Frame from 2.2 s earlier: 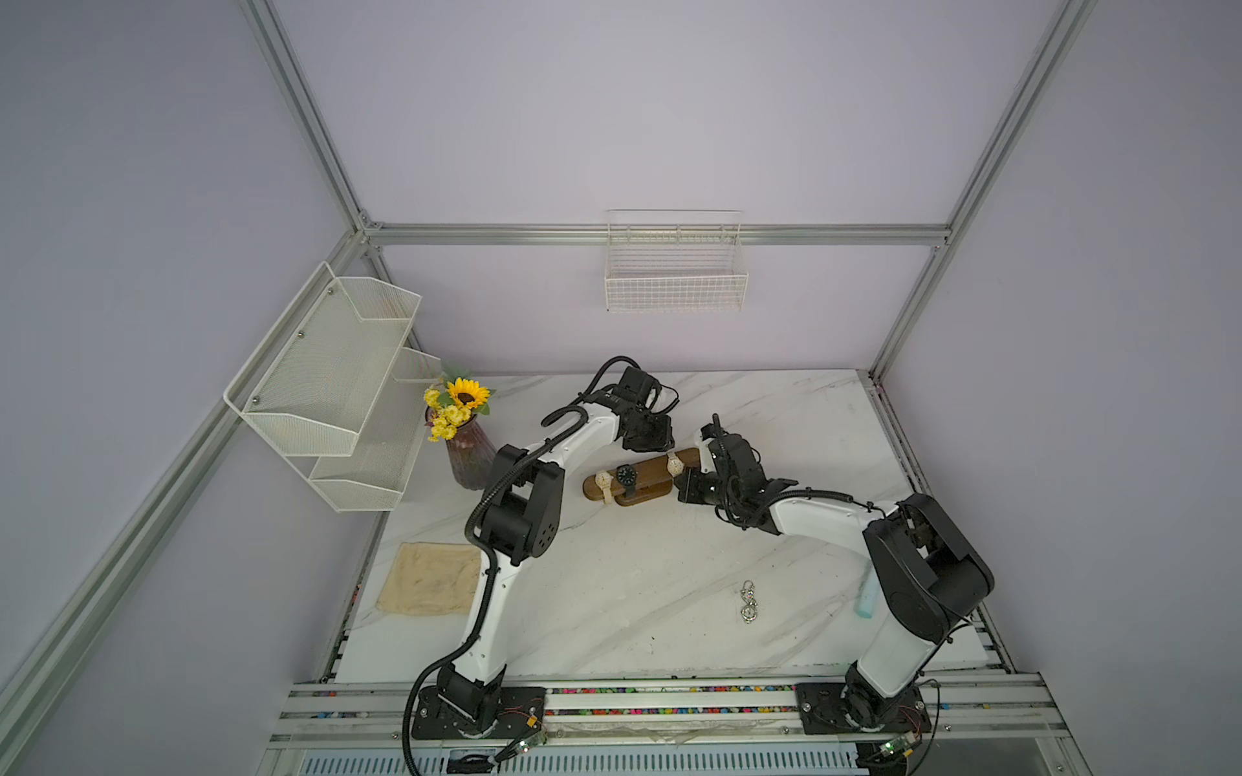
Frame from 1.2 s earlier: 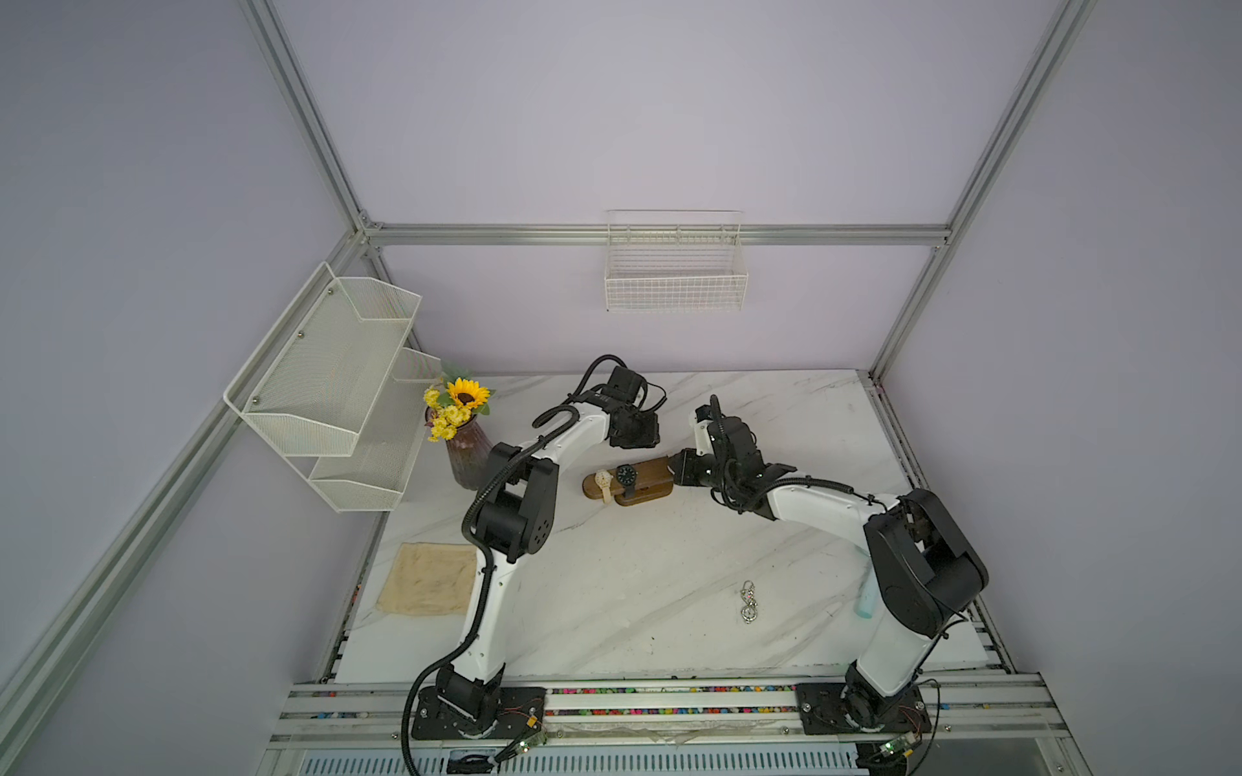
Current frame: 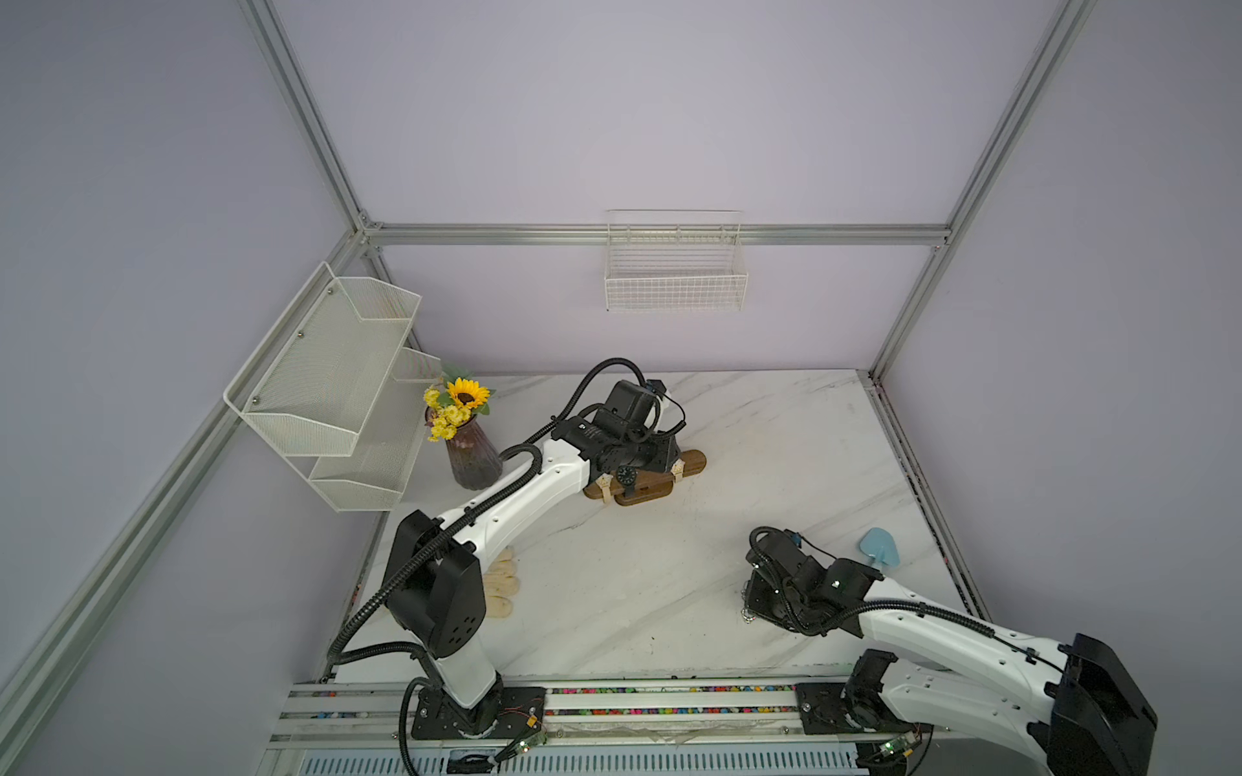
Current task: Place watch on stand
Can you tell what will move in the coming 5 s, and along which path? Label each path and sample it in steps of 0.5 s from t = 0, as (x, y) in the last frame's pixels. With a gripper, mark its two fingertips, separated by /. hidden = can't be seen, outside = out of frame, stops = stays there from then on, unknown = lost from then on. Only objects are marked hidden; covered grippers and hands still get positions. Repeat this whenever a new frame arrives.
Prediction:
silver chain watch: (749, 601) (751, 601) (748, 595) (738, 576) (723, 512) (729, 474) (732, 483) (734, 519) (712, 558) (710, 572) (710, 572)
robot's left gripper: (663, 451)/(680, 454) (665, 458)/(682, 460) (666, 462)/(683, 464) (668, 463)/(683, 465) (659, 466)/(675, 469) (655, 464)/(673, 466) (662, 477)/(682, 479) (664, 475)/(683, 474) (662, 476)/(681, 474) (661, 475)/(680, 474) (683, 555)/(687, 556)
robot's right gripper: (748, 599)/(760, 604) (755, 591)/(763, 595) (744, 584)/(750, 587) (736, 568)/(738, 569) (714, 493)/(715, 494) (729, 464)/(730, 465) (726, 460)/(727, 461) (739, 502)/(740, 503) (708, 565)/(710, 567) (716, 562)/(727, 570) (737, 589)/(738, 589)

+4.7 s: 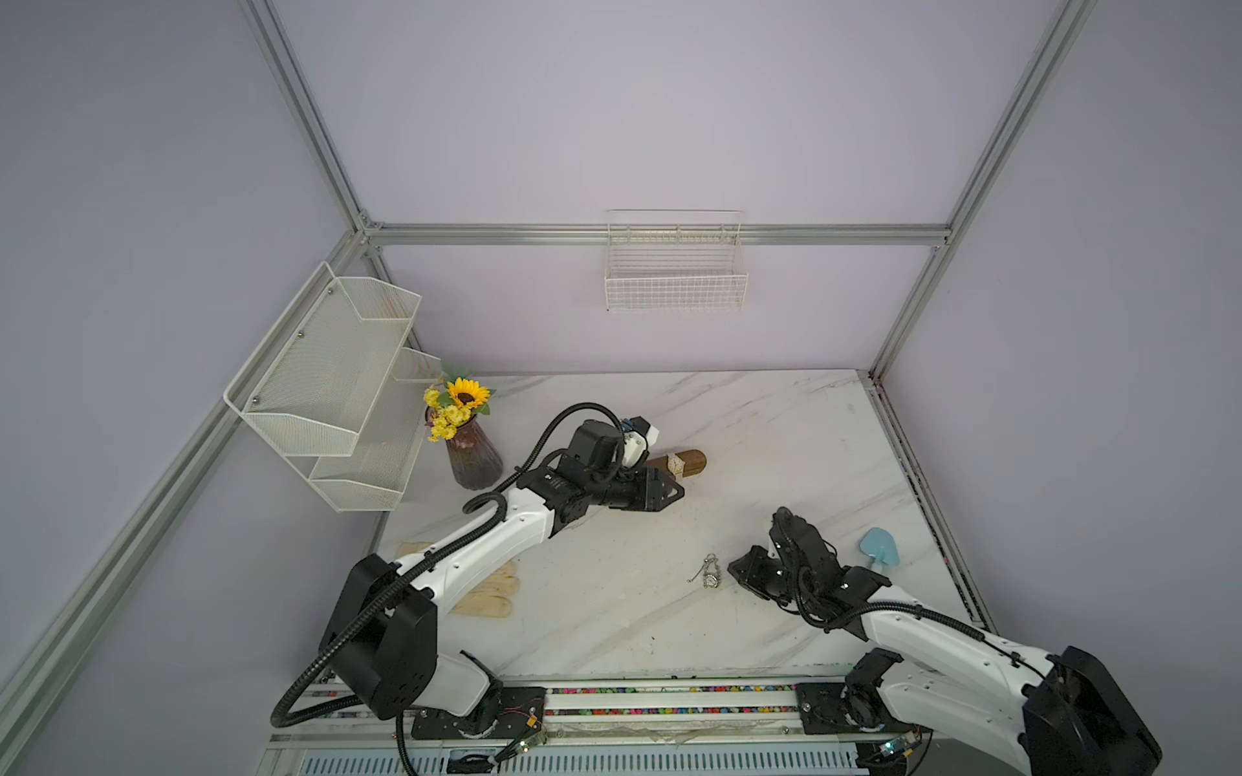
silver chain watch: (710, 572) (709, 572) (705, 572) (698, 569) (685, 573) stops
robot's left gripper: (669, 495)/(684, 495) (702, 551)/(705, 551) (716, 563)/(717, 563) (702, 566)/(703, 566) (682, 572)/(682, 572) (668, 571)/(683, 575) (667, 561)/(681, 564) (694, 570)/(703, 574) (662, 555)/(672, 556) (629, 551)/(638, 550) (628, 551)/(637, 550)
robot's right gripper: (730, 568)/(735, 570) (733, 592)/(734, 592) (719, 589)/(720, 590) (712, 584)/(713, 584) (692, 562)/(692, 563) (695, 564)/(696, 565) (698, 568)/(699, 568) (715, 576)/(718, 578) (698, 580)/(711, 581) (680, 577)/(689, 574) (678, 584)/(687, 580)

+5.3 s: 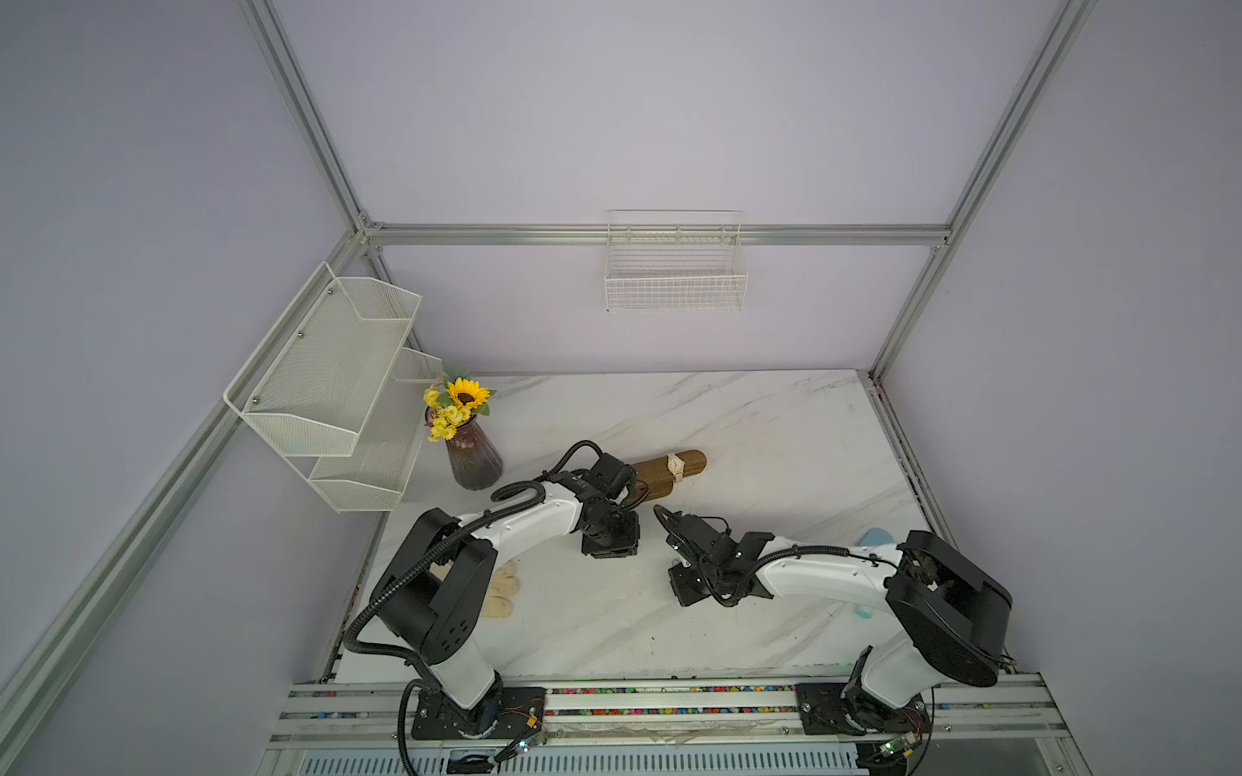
silver chain watch: (681, 574) (688, 563) (686, 541) (678, 523) (675, 524) hidden hidden (691, 504) (696, 487) (699, 475) (702, 473)
robot's left gripper: (627, 554)/(636, 552) (630, 547)/(638, 545) (640, 530)/(663, 533) (660, 537)/(684, 547) (670, 521)/(690, 532) (683, 529)/(692, 534) (685, 532)/(688, 534) (696, 519)/(698, 520) (706, 476)/(709, 476) (710, 469)/(712, 469) (711, 462)/(714, 462)
robot's right gripper: (677, 584)/(682, 582) (669, 570)/(673, 569) (676, 528)/(679, 529) (672, 507)/(676, 509) (669, 513)/(673, 515) (668, 512)/(671, 514) (667, 510)/(672, 513) (680, 499)/(692, 506) (699, 501)/(705, 504) (698, 495)/(702, 494) (706, 479)/(708, 477)

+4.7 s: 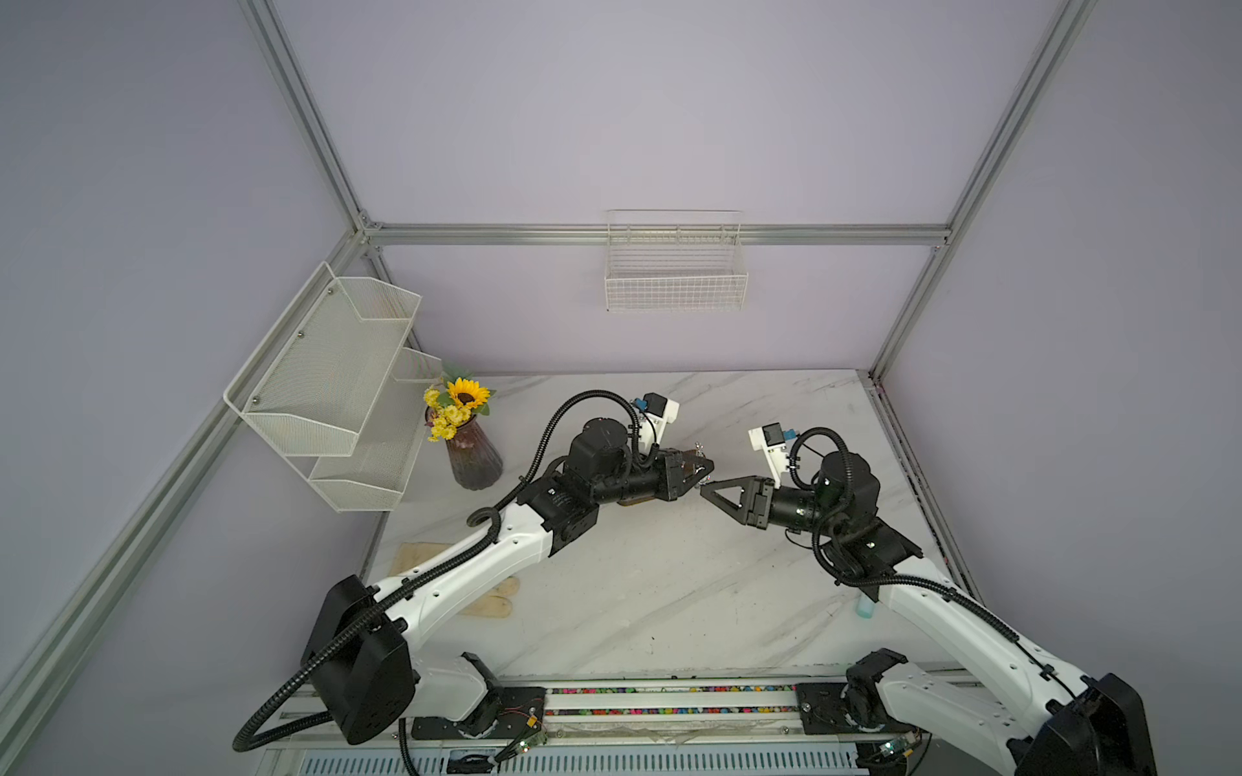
silver chain watch: (701, 471) (703, 473) (705, 471) (706, 471) (708, 479) (723, 483) (713, 465) (697, 465) (686, 467) stops
robot's left gripper: (709, 465)/(712, 466) (712, 461)/(714, 461) (719, 455)/(721, 455) (720, 453)/(726, 453) (670, 433)/(687, 432) (634, 458)/(653, 454) (621, 480)/(639, 474) stops
robot's right gripper: (703, 490)/(706, 489) (703, 478)/(704, 476) (705, 475)/(705, 473) (705, 475)/(705, 474) (709, 472)/(709, 472) (721, 470)/(721, 471) (714, 450)/(714, 451) (695, 449)/(696, 450) (685, 463)/(686, 464) (686, 468)/(687, 469) (688, 473)/(689, 474)

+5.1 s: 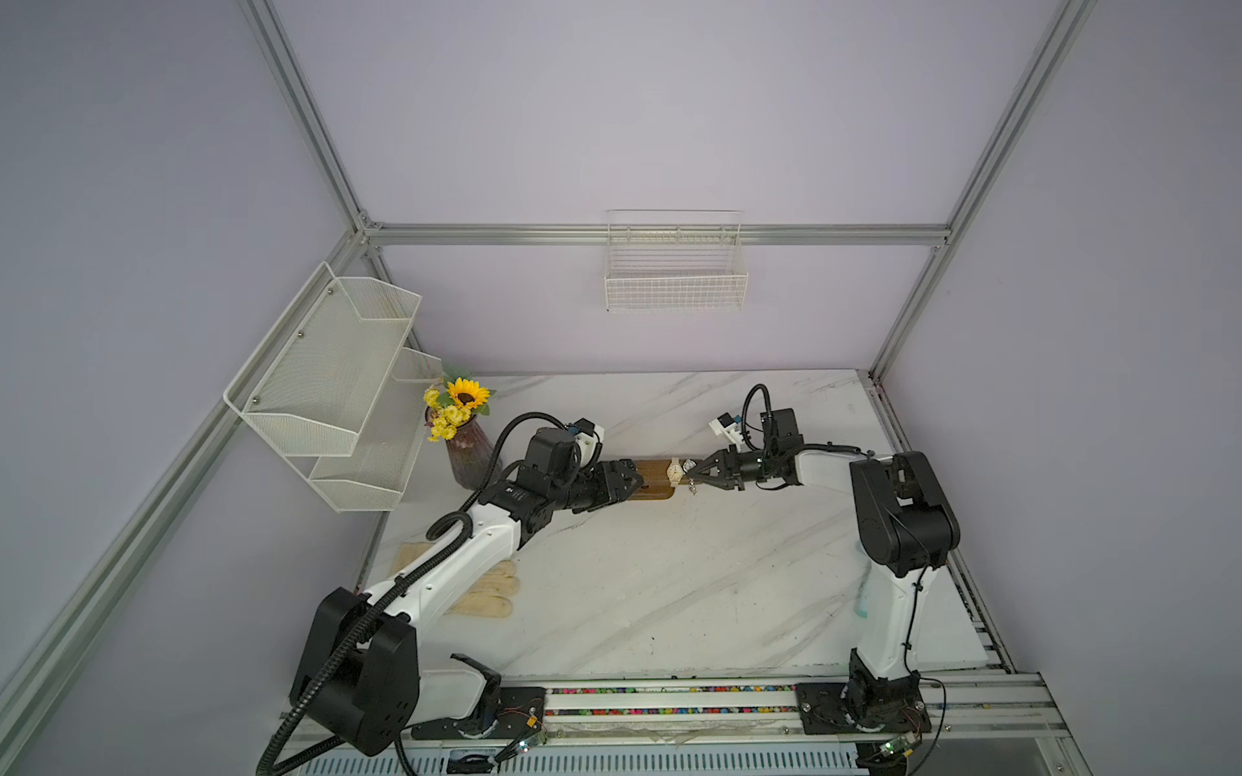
robot's left gripper: (624, 487)/(642, 481) (625, 487)/(642, 481) (624, 486)/(642, 480) (620, 485)/(638, 479) (620, 486)/(637, 480) (621, 487)/(638, 480) (612, 488)/(631, 481) (574, 476)/(599, 463) (581, 470)/(601, 458) stops
robot's right gripper: (689, 474)/(690, 477) (692, 473)/(695, 478) (699, 439)/(700, 439) (691, 455)/(691, 455) (684, 453)/(684, 453) (689, 463)/(690, 463) (686, 468)/(687, 468) (685, 469)/(686, 469) (679, 463)/(680, 463) (684, 474)/(685, 474) (689, 479)/(690, 479)

